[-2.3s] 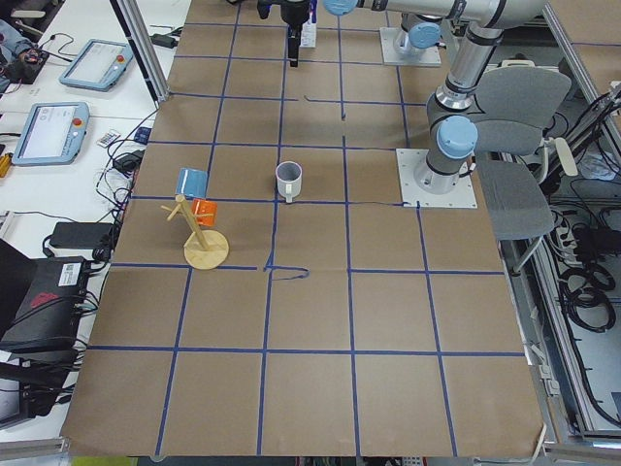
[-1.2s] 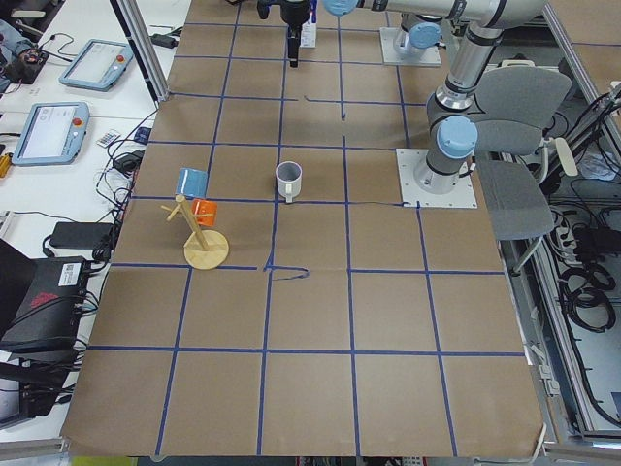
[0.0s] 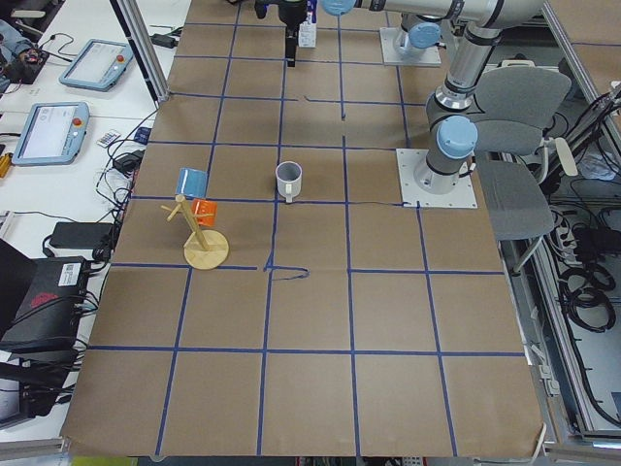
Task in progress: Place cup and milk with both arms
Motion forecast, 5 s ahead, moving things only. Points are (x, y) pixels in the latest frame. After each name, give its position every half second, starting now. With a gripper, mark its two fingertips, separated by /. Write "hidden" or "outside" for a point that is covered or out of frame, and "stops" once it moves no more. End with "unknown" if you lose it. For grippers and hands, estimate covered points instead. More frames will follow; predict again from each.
white mug: (288, 181) (288, 181) (288, 181) (288, 181) (288, 181) (288, 181) (288, 181) (282, 153) (275, 125) (269, 97) (264, 93)
robot's left gripper: (292, 68)/(294, 48) (292, 69)/(294, 49) (292, 70)/(294, 51) (291, 75)/(293, 56) (278, 119)/(285, 99) (283, 165)/(291, 146) (287, 173)/(291, 158) (287, 163)/(288, 162) (279, 125)/(279, 124) (272, 87)/(272, 86) (263, 75)/(263, 75)
robot's right gripper: outside outside outside outside outside outside (306, 6)/outside stops

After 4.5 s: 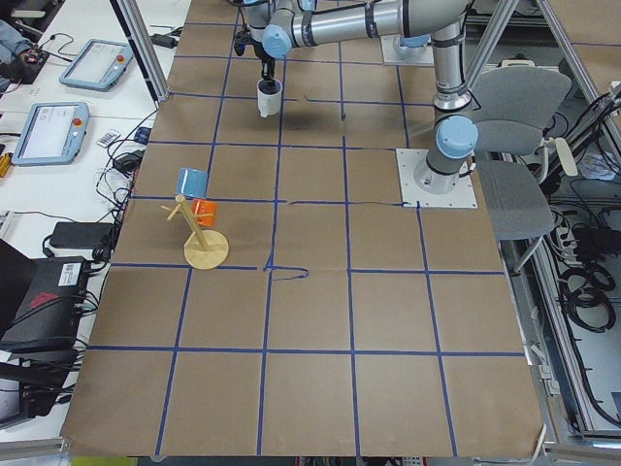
blue and white milk carton: (307, 23) (307, 23) (307, 23) (307, 23) (307, 23) (298, 19) (281, 27) (264, 37) (260, 45) (257, 53) (254, 60)
robot's left gripper: (273, 88)/(273, 87) (263, 76)/(263, 75) (264, 79)/(264, 78) (262, 78)/(264, 71) (257, 64)/(262, 47) (280, 59)/(283, 41) (294, 76)/(295, 56) stops
robot's right gripper: (303, 10)/outside (304, 9)/outside (306, 9)/outside (306, 9)/outside (305, 8)/(305, 4) (298, 1)/outside (281, 5)/(281, 1) (263, 19)/(263, 14) (256, 32)/(256, 27) (253, 43)/(254, 38) (254, 48)/(255, 42)

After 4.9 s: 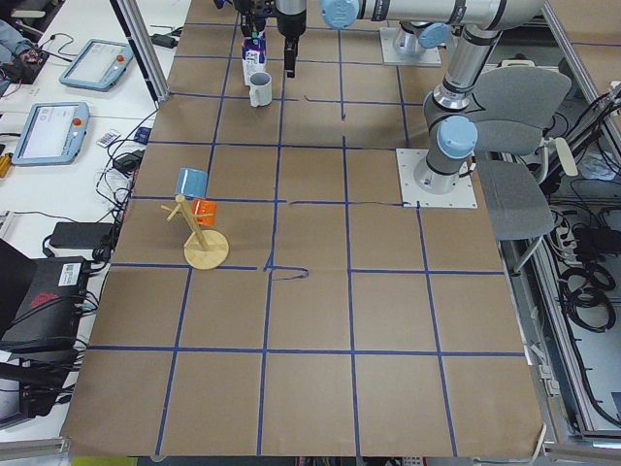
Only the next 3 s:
robot's right gripper: (253, 47)/(254, 41) (254, 49)/(255, 43) (255, 52)/(257, 46) (255, 52)/(256, 38) (258, 32)/(259, 18) outside outside

